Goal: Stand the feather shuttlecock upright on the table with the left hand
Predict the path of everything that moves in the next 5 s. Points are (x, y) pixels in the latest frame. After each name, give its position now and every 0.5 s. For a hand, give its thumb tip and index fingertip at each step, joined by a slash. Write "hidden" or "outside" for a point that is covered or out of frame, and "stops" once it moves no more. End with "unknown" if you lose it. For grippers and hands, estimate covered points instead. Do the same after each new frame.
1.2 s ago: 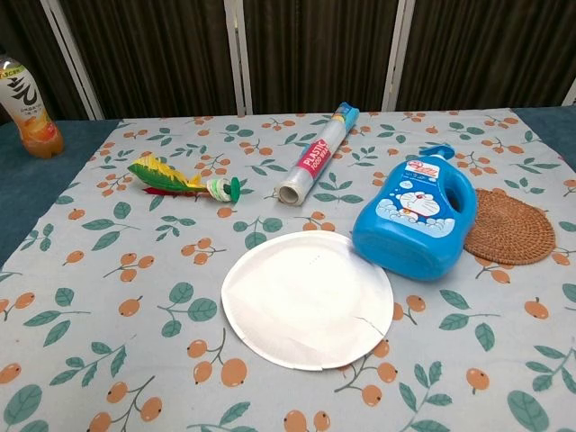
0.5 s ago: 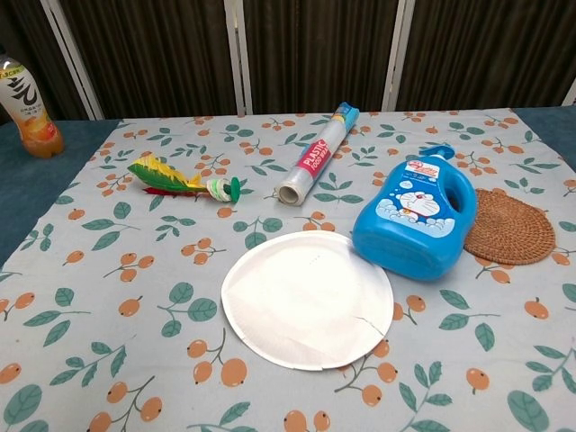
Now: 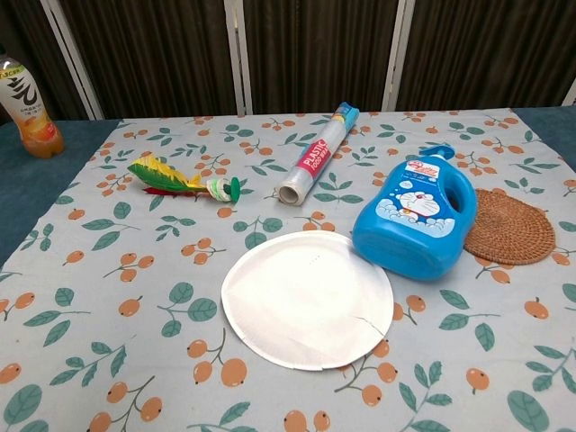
colorful feather shuttlecock: (182, 181) (182, 181) (182, 181) (182, 181) (182, 181) (182, 181) (183, 182) (183, 182) (182, 169) (171, 126) (136, 112)
left robot hand: outside outside (40, 140)/(45, 108) (92, 154)/(103, 137) (119, 166)/(127, 151) (138, 172)/(144, 156) (147, 174)/(151, 160) (148, 168)/(151, 159) (153, 145)/(157, 138) (157, 93)/(162, 95) (135, 65)/(136, 82)

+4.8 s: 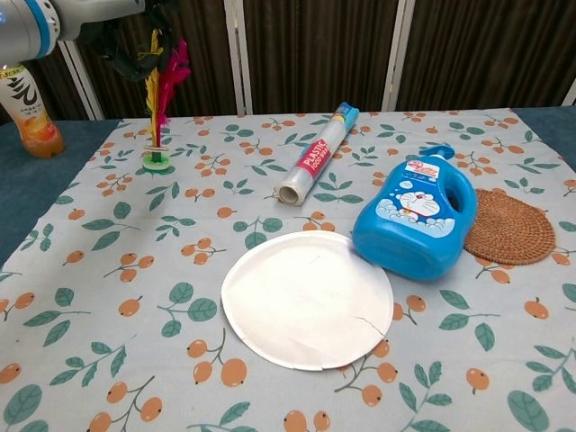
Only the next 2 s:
colorful feather shuttlecock: (161, 95) (112, 132) (115, 187) (122, 197) (144, 193)
left robot hand: (157, 60)/(162, 69) (114, 73)/(109, 100) (108, 133)/(100, 160) (114, 177)/(135, 167) (105, 118)/(143, 48)

